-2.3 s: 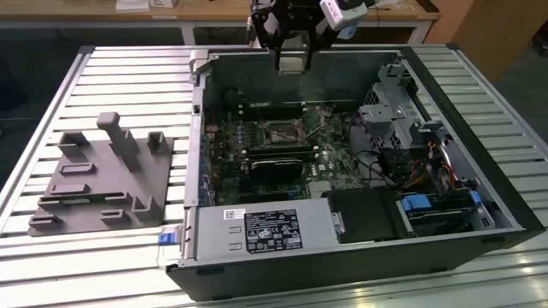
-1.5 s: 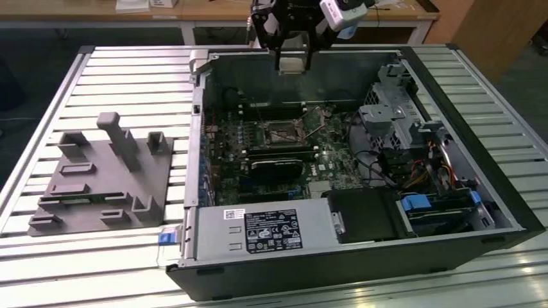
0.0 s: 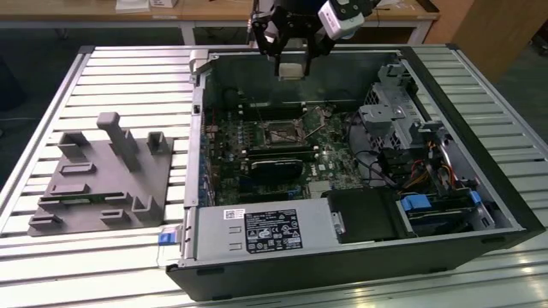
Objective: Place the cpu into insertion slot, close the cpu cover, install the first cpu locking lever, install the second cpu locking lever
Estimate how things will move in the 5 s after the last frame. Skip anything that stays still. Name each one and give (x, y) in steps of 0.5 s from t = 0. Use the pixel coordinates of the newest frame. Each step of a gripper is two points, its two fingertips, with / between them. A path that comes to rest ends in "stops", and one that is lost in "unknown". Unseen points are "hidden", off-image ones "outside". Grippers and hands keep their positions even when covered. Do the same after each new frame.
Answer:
silver square CPU: (291, 72) (291, 74) (291, 77) (291, 80) (291, 84) (290, 88) (290, 92) (289, 96) (289, 99) (289, 103) (289, 107)
gripper: (303, 79)/(278, 79) (302, 82)/(278, 82) (302, 84)/(278, 85) (302, 87)/(278, 88) (302, 90)/(278, 91) (301, 94)/(278, 94) (301, 97)/(278, 98) (300, 101)/(277, 101) (300, 104)/(277, 105) (299, 108)/(277, 109) (299, 111)/(277, 112)

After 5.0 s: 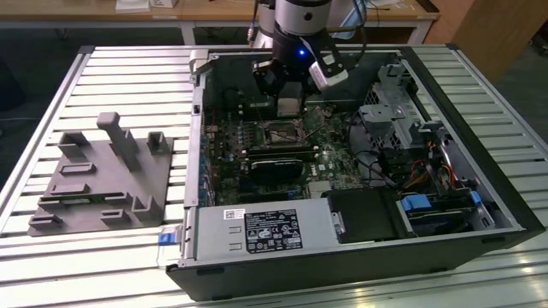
silver square CPU: (289, 107) (288, 109) (287, 112) (286, 116) (285, 118) (285, 120) stops
gripper: (299, 111)/(277, 112) (298, 115)/(276, 115) (297, 118)/(276, 119) (296, 121)/(275, 122) (294, 124)/(273, 125) (294, 126)/(273, 127) (294, 126)/(273, 127) stops

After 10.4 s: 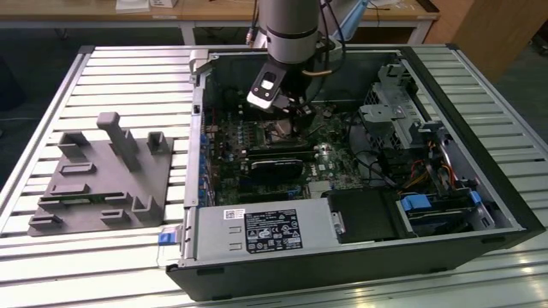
gripper: (295, 139)/(285, 125) (294, 138)/(285, 124) (293, 139)/(285, 124) (292, 139)/(286, 124) (291, 140)/(286, 125) (290, 140)/(286, 125) (289, 141)/(285, 126) (288, 142)/(284, 127) (288, 142)/(284, 127) stops

